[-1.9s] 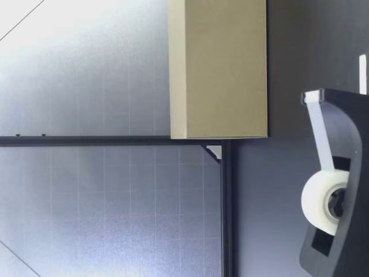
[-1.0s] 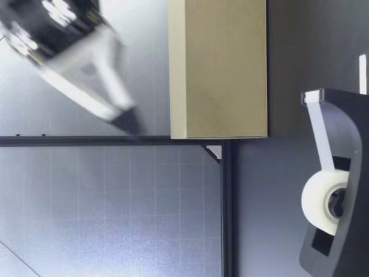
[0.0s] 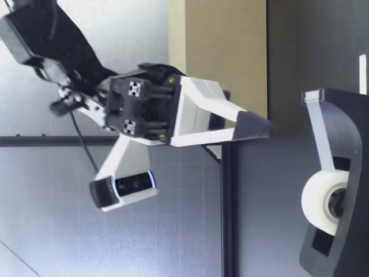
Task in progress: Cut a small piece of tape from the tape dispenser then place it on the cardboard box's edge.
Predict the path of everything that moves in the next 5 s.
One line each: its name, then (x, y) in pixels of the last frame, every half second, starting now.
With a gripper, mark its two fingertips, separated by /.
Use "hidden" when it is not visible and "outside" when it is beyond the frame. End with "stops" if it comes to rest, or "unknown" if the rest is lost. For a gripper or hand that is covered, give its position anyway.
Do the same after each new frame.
piece of translucent tape: (318, 126) (318, 126) (318, 126) (318, 126) (311, 126) (303, 98) (306, 67) (278, 69) (242, 79) (177, 93) (144, 108)
robot's left gripper: outside outside outside outside outside outside outside outside outside (121, 257)/(117, 265) (136, 169)/(132, 169)
robot's right gripper: (243, 133)/(243, 133) (249, 143)/(271, 137) (271, 139)/(293, 133) (283, 137)/(299, 133) (286, 137)/(289, 136) (275, 115)/(277, 115) (281, 80)/(283, 80) (299, 78)/(301, 77) (270, 82)/(271, 81) (158, 97)/(159, 97) (108, 115)/(109, 115)

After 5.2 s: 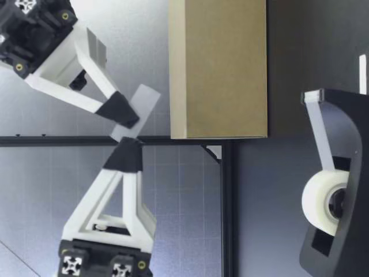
piece of translucent tape: (135, 114) (138, 116) (141, 118) (140, 121) (131, 134) (159, 141) (168, 139) (176, 137) (183, 135) stops
robot's left gripper: (131, 158)/(126, 156) (129, 155)/(126, 154) (129, 155)/(129, 155) (124, 153)/(124, 153) (124, 154)/(124, 154) (153, 162)/(153, 162) (163, 158)/(163, 158) (173, 153)/(173, 153) (179, 156)/(179, 156) (179, 156)/(179, 156) (189, 164)/(176, 154)
robot's right gripper: (113, 121)/(114, 121) (120, 126)/(121, 127) (120, 127)/(123, 127) (127, 112)/(136, 111) (90, 88)/(96, 79) (122, 102)/(122, 101) (137, 118)/(137, 117) (154, 122)/(154, 121) (169, 126)/(169, 125) (174, 133)/(174, 133) (174, 136)/(174, 135)

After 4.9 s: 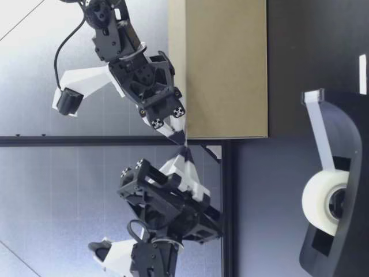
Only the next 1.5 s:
robot's left gripper: (184, 160)/(179, 156) (195, 173)/(175, 158) (129, 163)/(114, 152) (84, 164)/(70, 161)
robot's right gripper: (174, 136)/(174, 135) (161, 134)/(161, 134) (99, 129)/(99, 128) (41, 66)/(41, 66)

